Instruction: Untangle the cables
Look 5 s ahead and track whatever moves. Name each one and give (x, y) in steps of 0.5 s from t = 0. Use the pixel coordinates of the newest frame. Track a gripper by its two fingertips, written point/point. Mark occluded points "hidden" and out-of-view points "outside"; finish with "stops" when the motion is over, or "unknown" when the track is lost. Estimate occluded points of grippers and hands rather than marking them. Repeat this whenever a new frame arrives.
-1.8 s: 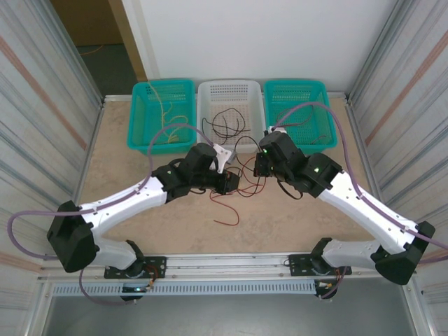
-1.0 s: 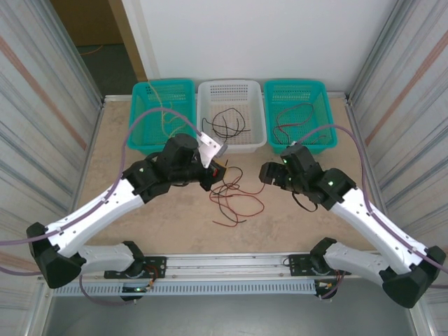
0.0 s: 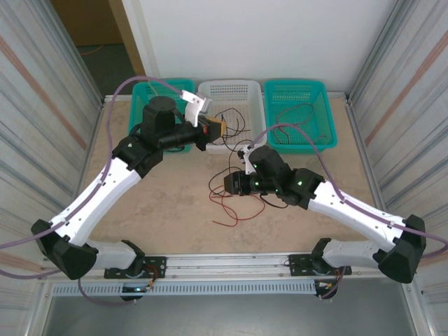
black cable: (232, 158) (229, 111) (229, 117) (230, 123) (230, 129) stops
red cable: (240, 206) (240, 206) (240, 206) (240, 206) (240, 206) (240, 206) (240, 206) (239, 205) (237, 195) (238, 175) (237, 160)
robot's left gripper: (225, 125)/(225, 125) (214, 73)/(214, 73) (219, 77)/(226, 79) (218, 98)/(235, 104) (191, 166)/(207, 173) (183, 183)/(197, 187) (185, 183)/(199, 187) (187, 189)/(201, 192) (191, 190)/(204, 192) (210, 168)/(221, 177) (245, 165)/(251, 177)
robot's right gripper: (225, 183)/(232, 181) (263, 168)/(277, 170) (263, 175)/(277, 177) (257, 177)/(276, 181) (232, 198)/(246, 197) (222, 198)/(230, 198) (219, 198)/(227, 199) (214, 196)/(223, 196) (219, 195)/(219, 195) (228, 157)/(228, 157) (236, 142)/(236, 142)

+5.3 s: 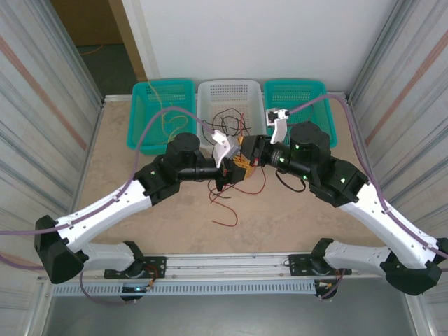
red cable: (234, 157) (228, 156) (222, 156) (219, 155) (217, 153) (220, 151) (249, 128) (290, 100) (293, 112) (290, 118) (292, 119)
robot's left gripper: (251, 168)/(252, 170) (241, 155)/(242, 156) (221, 132)/(221, 132) (217, 129)/(218, 129) (203, 123)/(204, 123) (186, 133)/(187, 133) (182, 143)/(192, 138) (179, 157)/(189, 154) (184, 171)/(195, 171) (186, 175)/(198, 175) (183, 173)/(193, 172)
robot's right gripper: (239, 139)/(240, 139) (250, 142)/(267, 144) (240, 175)/(260, 174) (222, 170)/(237, 170) (229, 170)/(229, 170) (245, 179)/(245, 179) (272, 139)/(273, 139) (314, 97)/(315, 97) (304, 101)/(311, 105) (285, 119)/(299, 126) (237, 195)/(249, 193)

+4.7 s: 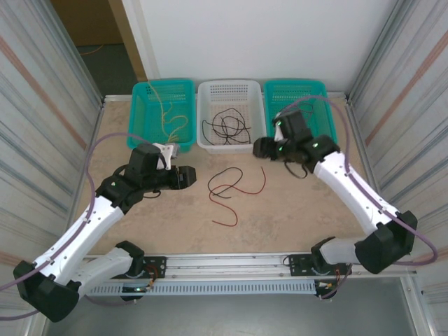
red cable: (236, 196) (236, 196) (236, 198) (237, 201) (227, 183) (225, 175) (229, 171) (229, 161) (263, 122) (281, 108) (281, 115)
robot's left gripper: (185, 175)/(197, 175) (181, 171)/(190, 170) (176, 171)/(184, 170) (178, 173)/(186, 171) (196, 179)/(205, 177) (207, 179)/(211, 177) (195, 164)/(195, 164) (191, 160)/(191, 159) (185, 171)/(192, 166) (178, 172)/(189, 169) (180, 175)/(192, 173)
robot's right gripper: (257, 149)/(272, 151) (226, 204)/(238, 200) (218, 206)/(227, 203) (222, 205)/(222, 205) (224, 176)/(224, 176) (227, 167)/(227, 167) (241, 168)/(242, 168) (238, 164)/(238, 164) (281, 105)/(281, 105) (303, 89)/(303, 89) (302, 94)/(310, 100)

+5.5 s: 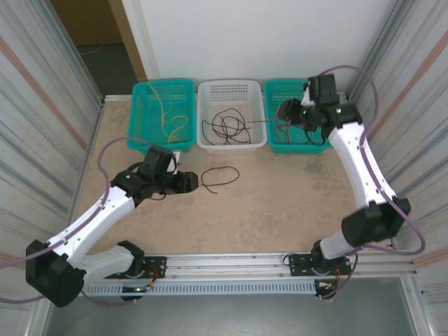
robot's left gripper: (185, 184)/(197, 183) (187, 190)/(200, 190) (192, 191)/(205, 192) (193, 186)/(207, 188) (193, 182)/(207, 185) (192, 181)/(206, 185) (188, 186)/(203, 189) (191, 186)/(206, 190) (198, 185)/(211, 190) (199, 184)/(210, 188) (214, 192)/(214, 192)
robot's right gripper: (282, 113)/(295, 118) (278, 127)/(289, 132) (281, 117)/(290, 123) (275, 111)/(283, 117) (275, 114)/(278, 116) (288, 125)/(288, 125) (278, 117)/(289, 119) (270, 116)/(280, 119) (280, 118)/(291, 121) (261, 169)/(273, 171) (269, 167)/(280, 170)

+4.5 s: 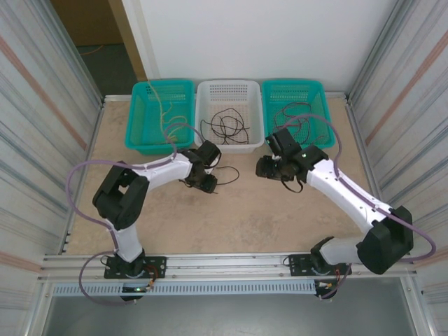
black cable: (219, 178) (222, 179) (239, 162) (245, 160) (244, 154) (241, 146) (238, 141) (238, 142) (236, 140) (231, 133) (225, 127)
robot's left gripper: (200, 184)/(210, 188) (214, 192)/(214, 192) (229, 182)/(230, 182) (239, 173)/(239, 173) (233, 170)/(239, 174) (209, 158)/(220, 160) (222, 154)/(230, 158) (228, 153)/(229, 153) (217, 166)/(217, 167) (204, 164)/(204, 164) (207, 115)/(208, 115)
robot's right gripper: (261, 170)/(273, 172) (269, 167)/(280, 170) (260, 163)/(272, 168) (242, 153)/(253, 158) (243, 153)/(243, 153) (252, 144)/(252, 144) (248, 143)/(248, 143) (247, 144)/(247, 144) (268, 142)/(269, 142) (270, 142)/(291, 143) (281, 154)/(302, 157)

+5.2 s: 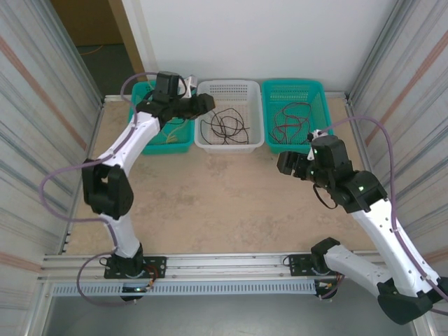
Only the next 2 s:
robot's left gripper: (209, 109)/(216, 105) (205, 120)/(224, 117) (123, 158)/(150, 156) (121, 154)/(146, 151) (138, 157)/(161, 158)
robot's right gripper: (283, 158)/(305, 162) (284, 156)/(310, 161) (308, 159)/(334, 168) (305, 163)/(329, 168) (300, 155)/(323, 157)

